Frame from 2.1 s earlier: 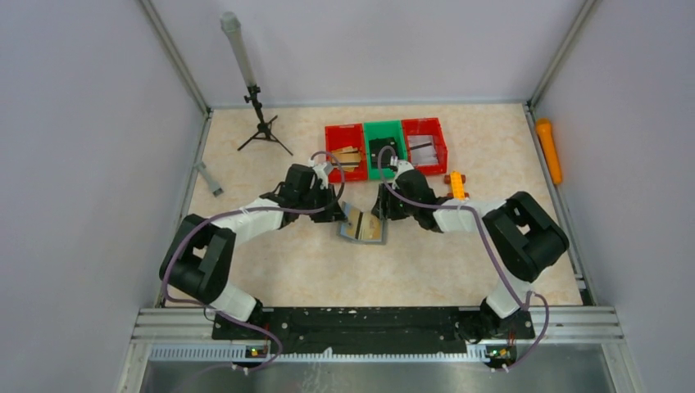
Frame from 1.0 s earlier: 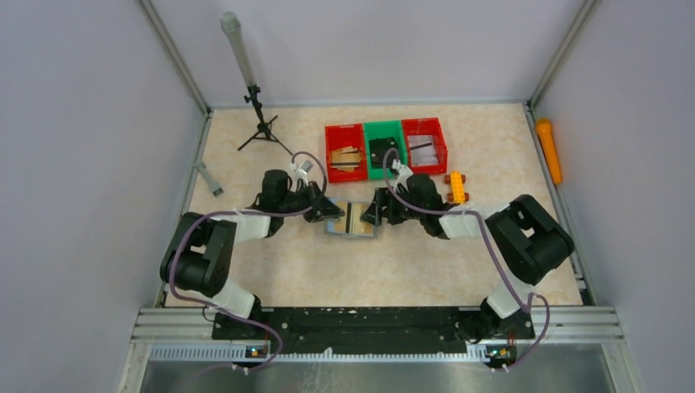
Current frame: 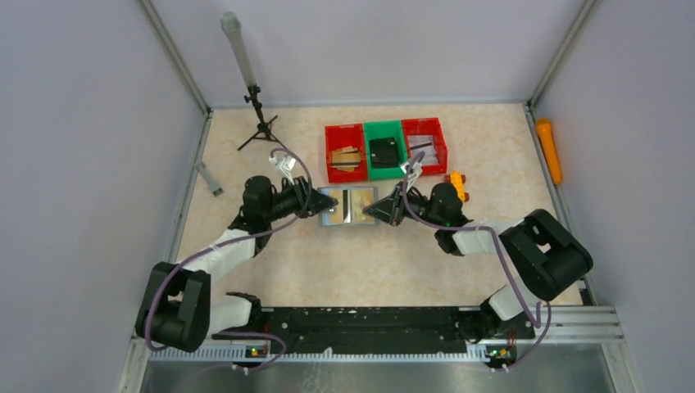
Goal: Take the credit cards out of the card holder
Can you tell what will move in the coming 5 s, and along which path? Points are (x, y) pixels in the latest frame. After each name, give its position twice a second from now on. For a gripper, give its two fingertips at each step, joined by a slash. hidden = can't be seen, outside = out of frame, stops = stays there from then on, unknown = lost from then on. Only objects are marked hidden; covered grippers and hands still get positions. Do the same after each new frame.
robot's left gripper: (332, 200)/(336, 200) (328, 202)/(331, 202) (353, 211)/(357, 212) (350, 210)/(354, 211) (352, 207)/(354, 207) (354, 208)/(354, 208) (351, 207)/(351, 207) stops

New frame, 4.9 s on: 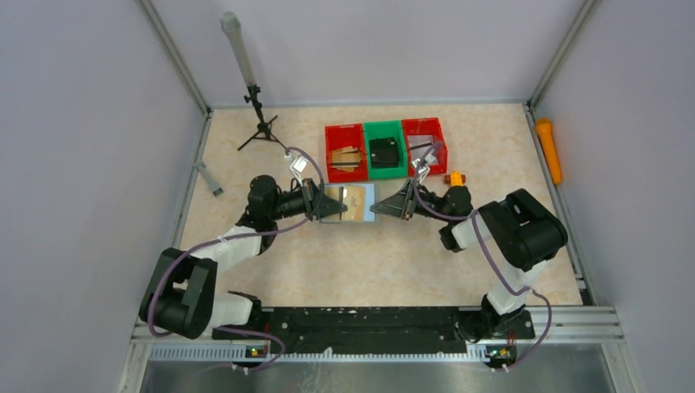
plain gold credit card: (354, 203) (356, 205) (359, 206) (359, 206) (359, 206) (358, 207) (358, 208) (357, 209) (354, 208) (350, 205) (336, 197)
gold credit card with black stripe: (338, 203) (338, 205) (340, 207) (339, 207) (338, 208) (338, 209) (337, 210) (337, 211) (339, 210) (344, 207) (347, 215)
robot's left gripper: (346, 206)/(346, 206) (349, 209)/(349, 209) (353, 211)/(353, 211) (354, 210)/(354, 210) (352, 209)/(353, 209) (350, 207)/(350, 207) (351, 209)/(351, 209) (352, 208)/(352, 208) (354, 208)/(354, 208) (349, 205)/(349, 205) (331, 197)/(331, 197)

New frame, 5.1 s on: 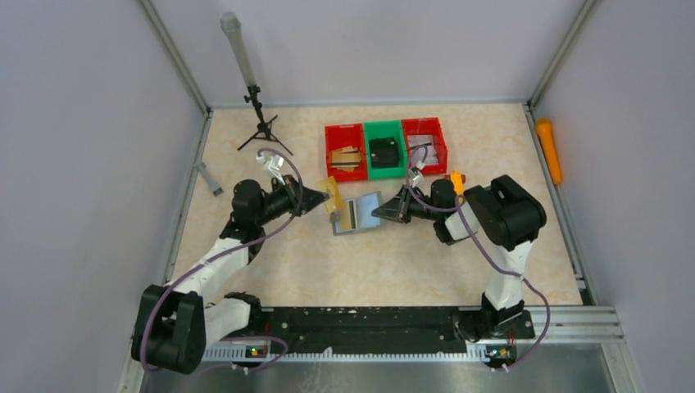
plain gold credit card: (333, 195) (330, 196) (332, 186) (341, 158) (344, 153) stops
robot's left gripper: (328, 195)/(328, 195) (325, 198)/(325, 198) (331, 182)/(331, 182) (336, 157)/(336, 157) (336, 150)/(336, 150) (344, 148)/(344, 148) (339, 143)/(339, 142) (343, 144)/(342, 138) (319, 156)/(325, 138) (300, 182)/(319, 167) (332, 211)/(353, 204)
robot's right gripper: (373, 212)/(373, 212) (383, 204)/(391, 206) (402, 192)/(422, 195) (408, 191)/(428, 195) (413, 191)/(433, 195) (415, 189)/(435, 193) (415, 189)/(434, 193) (415, 188)/(434, 191) (393, 196)/(414, 198) (379, 210)/(400, 209) (370, 216)/(380, 216)

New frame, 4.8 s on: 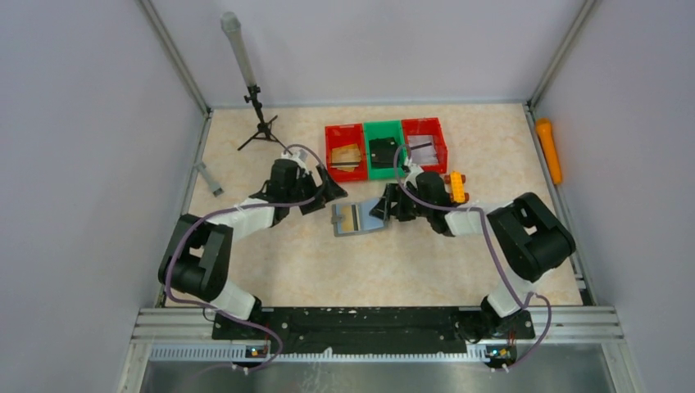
grey-blue folding card holder: (359, 217) (357, 219) (363, 208) (366, 207) (369, 206) (378, 206) (382, 208) (384, 209) (382, 207) (378, 204) (374, 202)
gold credit card with black stripe: (350, 218) (349, 221) (353, 209) (356, 208) (358, 207) (366, 204) (370, 207) (372, 208) (373, 206) (378, 204) (382, 202)
robot's left gripper: (326, 204)/(346, 193) (330, 213)/(351, 206) (335, 203)/(354, 201) (349, 200)/(355, 200) (351, 205)/(351, 205) (361, 203)/(361, 203) (366, 206)/(366, 206) (368, 207)/(369, 208) (366, 207)/(366, 208) (364, 206)/(364, 206) (368, 211)/(368, 211)
robot's right gripper: (371, 213)/(387, 212) (376, 218)/(376, 218) (382, 210)/(382, 210) (387, 207)/(387, 206) (389, 206)/(396, 203) (374, 217)/(377, 214) (378, 209)/(379, 208) stops

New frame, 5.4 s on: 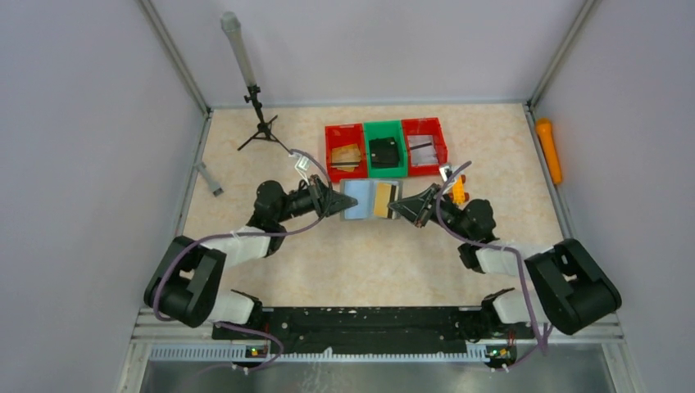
grey-blue folding card holder: (370, 200) (316, 179) (282, 188) (280, 190) (279, 191) (280, 191) (293, 191) (310, 190) (327, 190) (354, 216) (362, 218)
gold credit card with black stripe: (386, 200) (376, 192) (350, 158) (345, 159) hidden hidden hidden hidden (346, 157) stops
robot's left gripper: (357, 201)/(357, 201) (311, 186)/(312, 186) (278, 195)/(280, 195) (276, 197)/(277, 197) (277, 198)/(278, 197) (277, 198)/(279, 198) (277, 198)/(279, 198) (280, 199)/(281, 198) (309, 194)/(310, 194) (343, 216)/(343, 216) (347, 212)/(353, 212)
robot's right gripper: (390, 202)/(390, 202) (383, 196)/(383, 196) (356, 161)/(356, 161) (353, 144)/(353, 144) (342, 146)/(342, 146) (341, 143)/(341, 143) (341, 157)/(342, 145) (346, 155)/(354, 131) (352, 168)/(377, 147) (367, 203)/(392, 189) (357, 225)/(377, 213)

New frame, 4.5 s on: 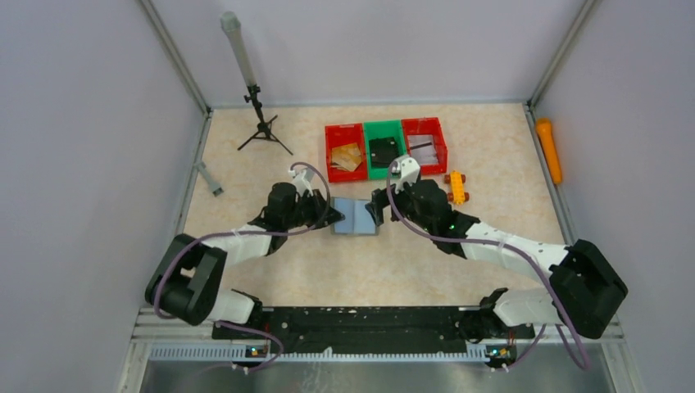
grey-blue folding card holder: (354, 216) (362, 218) (369, 220) (370, 221) (371, 221) (373, 222) (374, 222) (372, 221) (370, 220) (373, 221) (376, 227)
robot's left gripper: (343, 216)/(344, 216) (347, 212)/(353, 212) (348, 214)/(352, 213) (350, 213)/(351, 213) (351, 214)/(351, 214) (351, 214)/(351, 214) (356, 213)/(356, 213) (354, 213)/(355, 213) (350, 213)/(350, 213) (355, 214)/(358, 213) (371, 224)/(377, 224)
robot's right gripper: (367, 204)/(392, 190) (357, 225)/(377, 213) (356, 224)/(374, 216) (354, 227)/(368, 222) (363, 223)/(374, 221) (375, 211)/(393, 208) (357, 223)/(375, 215) (373, 217)/(378, 216) (383, 204)/(405, 202) (390, 212)/(400, 212) (382, 216)/(386, 216)

